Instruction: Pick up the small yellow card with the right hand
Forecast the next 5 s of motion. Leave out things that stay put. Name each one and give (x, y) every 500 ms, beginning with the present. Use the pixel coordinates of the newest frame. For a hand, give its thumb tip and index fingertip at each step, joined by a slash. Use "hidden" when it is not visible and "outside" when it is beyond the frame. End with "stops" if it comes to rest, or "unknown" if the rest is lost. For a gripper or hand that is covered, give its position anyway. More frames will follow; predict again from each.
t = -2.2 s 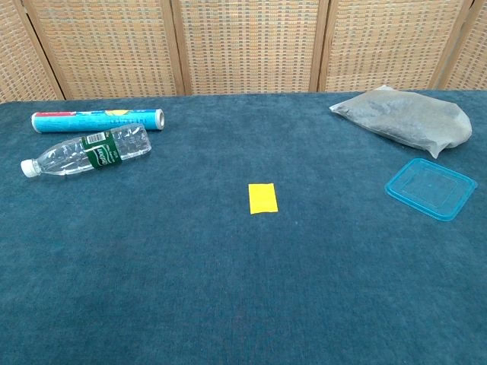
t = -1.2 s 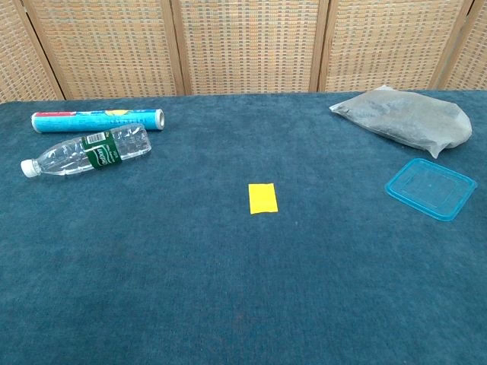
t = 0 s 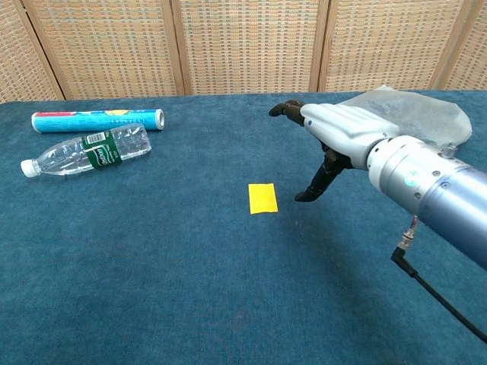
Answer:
right robot hand: (296, 198)/(270, 114) (271, 207)/(252, 130) (262, 214)/(247, 143) (260, 216)/(248, 149) (260, 212)/(251, 154) (267, 200)/(257, 144) (275, 190)/(262, 144) (280, 190)/(264, 148) (271, 218)/(259, 156) (265, 217)/(257, 178) (260, 215)/(256, 180)

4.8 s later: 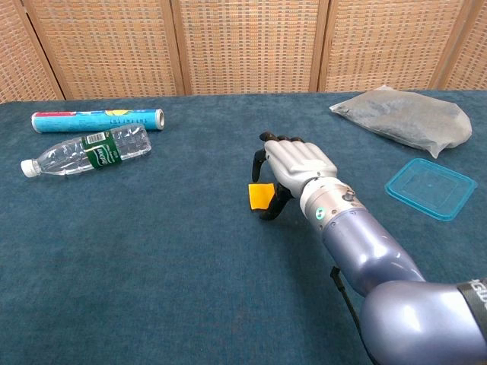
small yellow card: (263, 196) (263, 196) (262, 192) (263, 192) (264, 192) (265, 192) (264, 192) (263, 186) (261, 176) (257, 161) (259, 129)
right robot hand: (261, 217)/(255, 181) (259, 213)/(257, 178) (264, 204)/(263, 183) (265, 204)/(264, 187) (267, 202)/(267, 192) (269, 204)/(269, 197) (269, 200)/(269, 191) (266, 192)/(266, 180) (258, 173)/(257, 164) (252, 151)/(252, 144) (263, 120)/(265, 112)

